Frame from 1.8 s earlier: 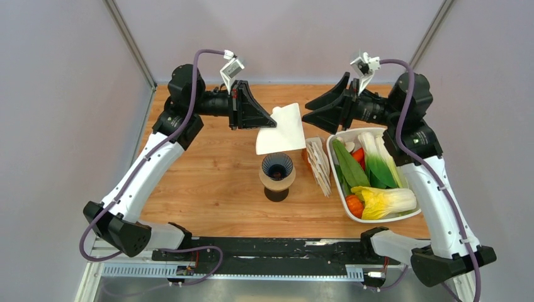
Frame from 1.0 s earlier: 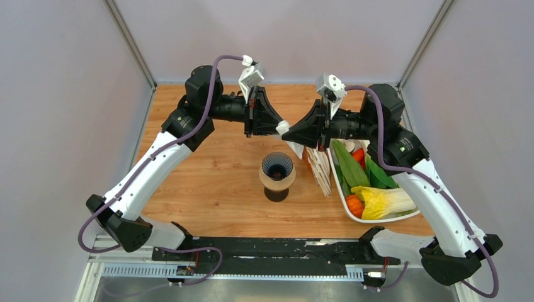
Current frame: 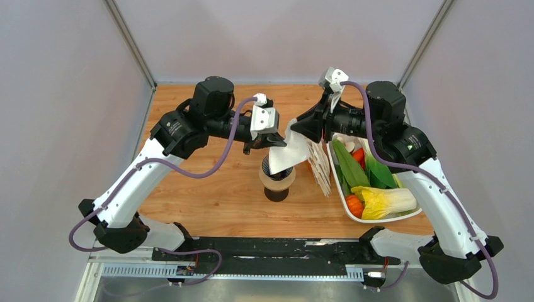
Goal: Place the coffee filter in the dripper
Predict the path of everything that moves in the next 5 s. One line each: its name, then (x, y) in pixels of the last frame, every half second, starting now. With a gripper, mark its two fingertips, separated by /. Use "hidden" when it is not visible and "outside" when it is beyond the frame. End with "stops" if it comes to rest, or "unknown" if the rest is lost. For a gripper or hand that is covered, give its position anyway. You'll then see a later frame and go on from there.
white paper coffee filter: (289, 150) (286, 145) (284, 139) (287, 130) (295, 116) (297, 116) (297, 120) (298, 123) (294, 128) (293, 125) (285, 110)
white paper coffee filter: (289, 150) (286, 145) (284, 139) (287, 130) (295, 116) (297, 116) (297, 120) (298, 123) (294, 128) (294, 137) (295, 142)
robot's left gripper: (287, 145)/(287, 145) (268, 149)/(268, 149) (272, 140)/(272, 140) (281, 130)/(281, 130) (258, 105)/(259, 115) (258, 124)/(257, 129) (265, 133)/(265, 137) (266, 133)/(266, 135) (270, 134)/(269, 137) (280, 132)/(280, 132) (277, 120)/(277, 120)
robot's right gripper: (292, 125)/(295, 120) (314, 152)/(321, 130) (298, 145)/(301, 131) (287, 135)/(287, 135) (301, 118)/(301, 118) (300, 126)/(300, 126) (300, 129)/(300, 129) (302, 133)/(302, 133) (299, 137)/(299, 137) (294, 140)/(294, 139) (293, 138)/(293, 138)

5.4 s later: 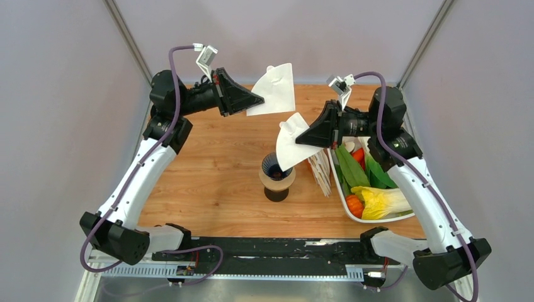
white paper coffee filter: (275, 92) (248, 89) (246, 97) (244, 98) (244, 99) (244, 100) (245, 101) (249, 106) (254, 111) (252, 96) (261, 100)
white paper coffee filter: (296, 143) (330, 132) (325, 154) (322, 156) (327, 150) (324, 153) (321, 157) (319, 160) stops
robot's left gripper: (262, 98)/(262, 98) (238, 96)/(238, 96) (237, 104)/(237, 104) (237, 105)/(237, 105) (236, 106)/(236, 106) (236, 106)/(236, 106) (237, 106)/(237, 106) (240, 113)/(240, 113) (246, 115)/(246, 115) (243, 102)/(243, 102) (245, 106)/(247, 113)
robot's right gripper: (296, 139)/(296, 139) (329, 130)/(329, 130) (324, 153)/(324, 153) (321, 151)/(321, 151) (324, 141)/(324, 141) (323, 139)/(323, 139) (322, 145)/(322, 145) (310, 148)/(317, 141) (290, 122)/(303, 102) (269, 99)/(273, 84) (266, 100)/(266, 100)

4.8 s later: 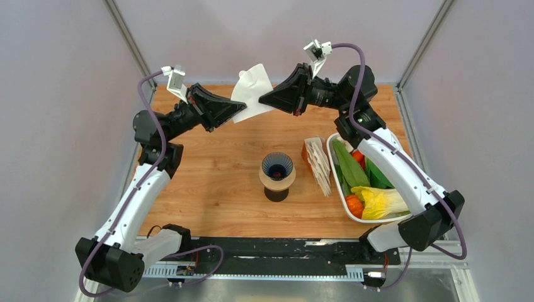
white paper coffee filter: (252, 93) (268, 115) (273, 145) (273, 156) (273, 153) (273, 154) stops
robot's left gripper: (245, 103)/(245, 103) (238, 114)/(241, 128) (256, 131)/(255, 144) (266, 146)/(266, 146) (269, 140)/(269, 140) (256, 141)/(256, 146) (257, 143)/(257, 143) (259, 143)/(259, 143) (264, 148)/(264, 148) (261, 145)/(261, 146) (260, 142)/(261, 149)
robot's right gripper: (260, 97)/(260, 97) (283, 133)/(283, 133) (283, 152)/(283, 152) (278, 155)/(278, 154) (269, 147)/(269, 147) (269, 149)/(269, 149) stops

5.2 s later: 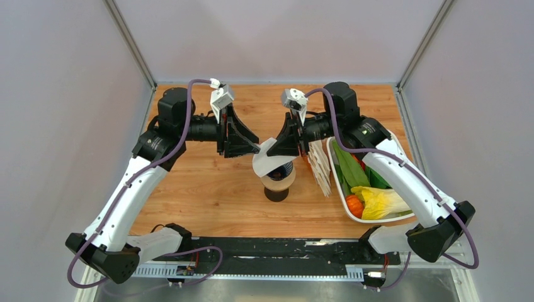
white paper coffee filter: (272, 158) (271, 158) (270, 158) (270, 149) (271, 145) (268, 144) (268, 139) (270, 143) (268, 141) stops
robot's left gripper: (259, 140)/(260, 150) (261, 143)/(262, 151) (262, 151)/(263, 160) (262, 144)/(264, 155) (258, 142)/(260, 153) (264, 144)/(264, 146) (259, 144)/(259, 144) (259, 137)/(261, 146) (262, 141)/(262, 141) (260, 133)/(260, 133) (262, 136)/(264, 146)
robot's right gripper: (267, 153)/(267, 153) (266, 154)/(266, 154) (267, 155)/(267, 155) (265, 144)/(265, 144) (270, 142)/(270, 142) (266, 144)/(266, 144) (271, 141)/(271, 141) stops

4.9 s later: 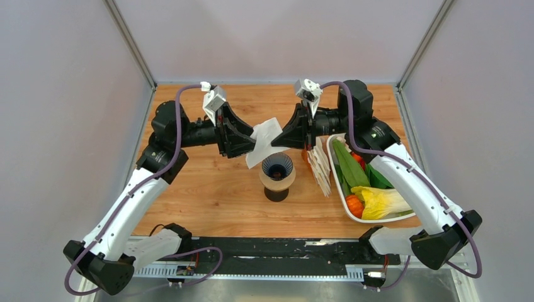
white paper coffee filter: (265, 143) (264, 136) (264, 141) (263, 144) (263, 140) (263, 137) (264, 134) (264, 131) (264, 133) (263, 136) (261, 132)
robot's left gripper: (261, 134)/(263, 144) (262, 140)/(264, 149) (262, 127)/(265, 138) (266, 125)/(268, 135) (264, 141)/(266, 149) (264, 146)/(264, 146) (261, 140)/(263, 152) (260, 134)/(262, 137) (262, 138)/(262, 137) stops
robot's right gripper: (271, 143)/(271, 143) (270, 140)/(270, 140) (270, 144)/(270, 144) (268, 149)/(268, 149) (270, 144)/(270, 144) (274, 147)/(273, 137) (271, 136)/(271, 136) (272, 128)/(272, 128) (272, 130)/(272, 130) (275, 139)/(276, 135) (278, 143)/(278, 143)

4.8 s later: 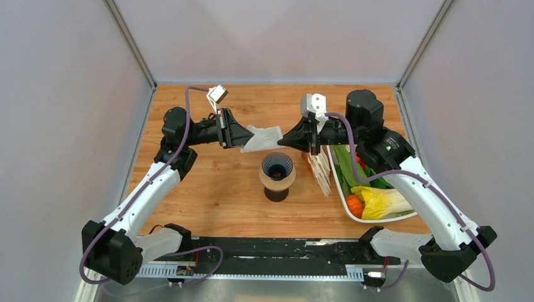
white paper coffee filter: (262, 138) (260, 122) (257, 105) (257, 100) (259, 102) (261, 102) (263, 102) (265, 101) (267, 102) (270, 116) (274, 135)
robot's left gripper: (261, 139)/(261, 139) (262, 136)/(262, 136) (244, 94)/(244, 94) (248, 91)/(248, 91) (251, 90)/(251, 90) (253, 90)/(253, 90) (256, 91)/(256, 91) (257, 91)/(257, 91) (257, 91)/(257, 91) (264, 95)/(264, 95) (247, 104)/(259, 125)
robot's right gripper: (278, 142)/(278, 142) (277, 151)/(278, 135) (284, 107)/(303, 82) (268, 101)/(289, 79) (270, 96)/(295, 76) (267, 106)/(290, 85) (272, 108)/(295, 88) (272, 103)/(296, 88) (275, 98)/(286, 91) (278, 96)/(279, 95) (291, 104)/(291, 104)

